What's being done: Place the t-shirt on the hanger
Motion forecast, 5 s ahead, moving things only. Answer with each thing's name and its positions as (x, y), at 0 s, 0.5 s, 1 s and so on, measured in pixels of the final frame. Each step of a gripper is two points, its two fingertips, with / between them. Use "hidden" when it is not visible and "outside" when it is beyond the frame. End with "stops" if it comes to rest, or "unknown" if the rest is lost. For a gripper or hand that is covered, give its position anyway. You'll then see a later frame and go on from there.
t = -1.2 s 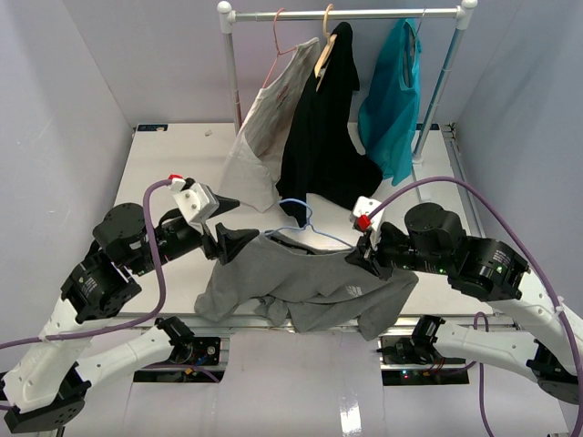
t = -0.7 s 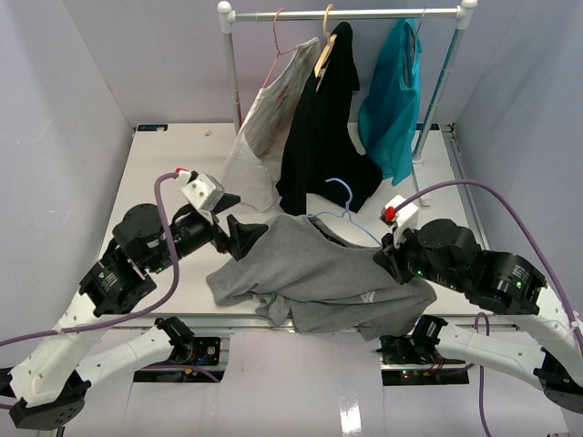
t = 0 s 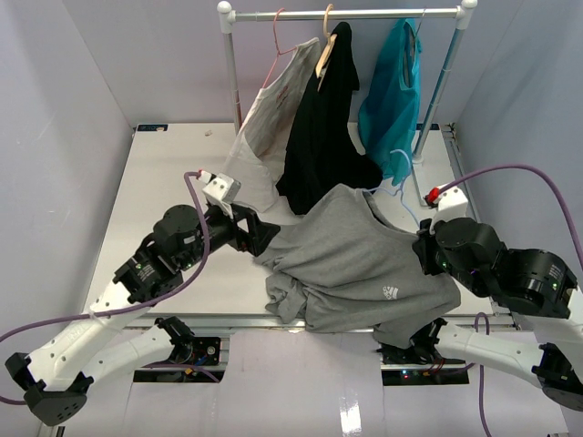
gray t-shirt: (357, 269) (359, 256) (367, 262) (370, 265) (367, 261) (372, 252) (375, 238) (348, 222) (353, 178) (352, 155) (346, 164)
light blue wire hanger: (394, 197) (382, 180) (403, 186) (419, 196) (411, 187) (414, 171) (415, 144) (377, 104) (378, 58) (394, 44) (374, 53)
black shirt on wooden hanger: (326, 131) (326, 131) (326, 131) (326, 131) (325, 129) (321, 118) (318, 113) (316, 118) stops
robot's left gripper: (254, 212)/(280, 227) (271, 230)/(293, 241) (269, 225)/(292, 236) (306, 187)/(330, 199) (316, 164)/(342, 175) (276, 153)/(304, 157) (275, 162)/(302, 168) (287, 227)/(310, 238) (280, 238)/(302, 251) (275, 232)/(297, 245) (277, 237)/(299, 249)
robot's right gripper: (414, 245)/(415, 245) (403, 228)/(404, 227) (422, 236)/(423, 236) (433, 245)/(433, 245) (426, 237)/(427, 237) (427, 221)/(428, 221) (433, 195)/(434, 195) (373, 156)/(373, 156) (388, 101)/(389, 101) (397, 79)/(398, 79) (379, 84)/(380, 84)

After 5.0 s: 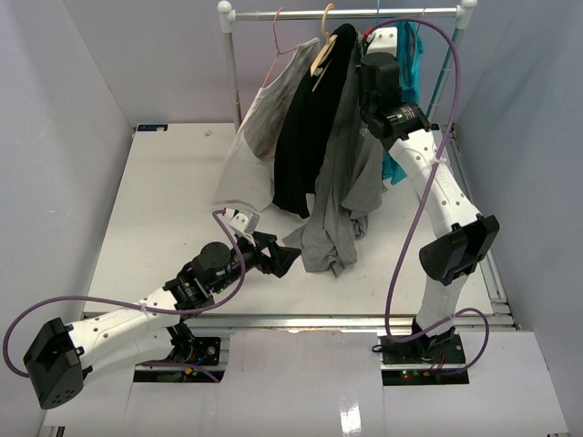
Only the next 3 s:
robot's left gripper: (277, 237)/(299, 249) (277, 236)/(299, 248) (278, 236)/(300, 249) (273, 234)/(297, 247) (269, 232)/(294, 246) (270, 234)/(294, 248) (265, 230)/(290, 244)
robot's right gripper: (379, 85)/(380, 85) (378, 87)/(379, 87) (362, 92)/(387, 89) (386, 125)/(424, 125) (379, 216)/(410, 215) (374, 225)/(403, 225) (356, 234)/(384, 228)

